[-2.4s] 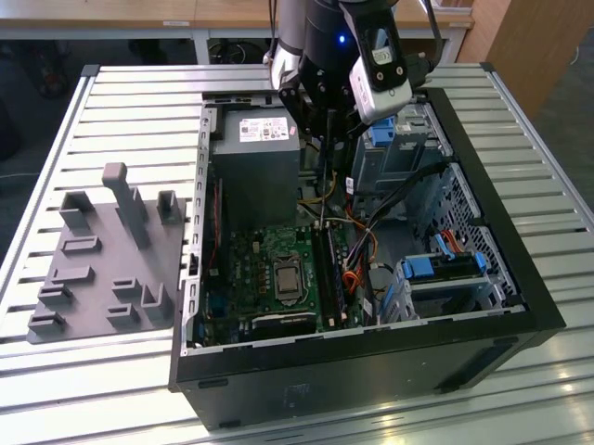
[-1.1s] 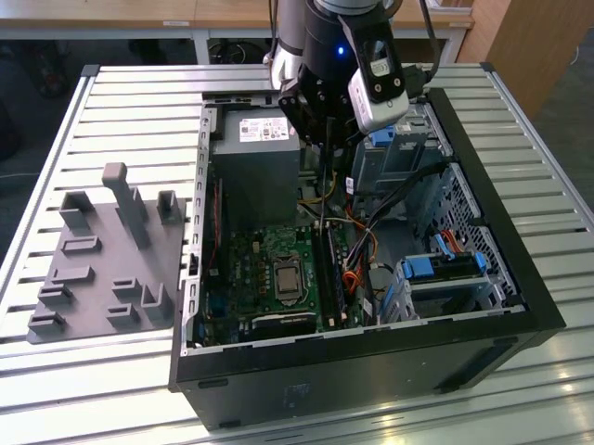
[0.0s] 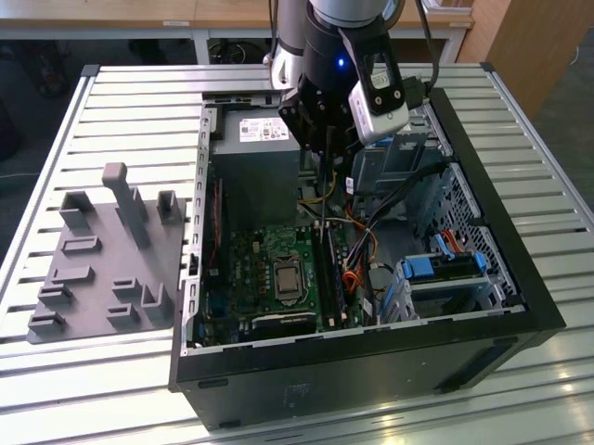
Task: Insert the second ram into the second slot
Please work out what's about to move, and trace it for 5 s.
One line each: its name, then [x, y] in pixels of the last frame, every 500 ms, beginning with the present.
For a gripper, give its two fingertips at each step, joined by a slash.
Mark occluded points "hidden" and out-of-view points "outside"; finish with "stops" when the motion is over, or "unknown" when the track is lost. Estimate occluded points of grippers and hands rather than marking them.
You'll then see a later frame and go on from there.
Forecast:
RAM stick: [324, 209] [324, 211] [324, 212] [324, 214] [324, 216] [324, 217] [324, 219] [324, 220] [324, 222] [324, 225] [325, 227]
robot gripper: [322, 185]/[328, 185] [322, 187]/[328, 187] [322, 189]/[328, 189] [322, 191]/[328, 191] [322, 193]/[328, 193] [322, 194]/[327, 194] [322, 196]/[327, 196] [321, 197]/[327, 197] [321, 199]/[327, 199] [321, 201]/[327, 201] [322, 204]/[327, 204]

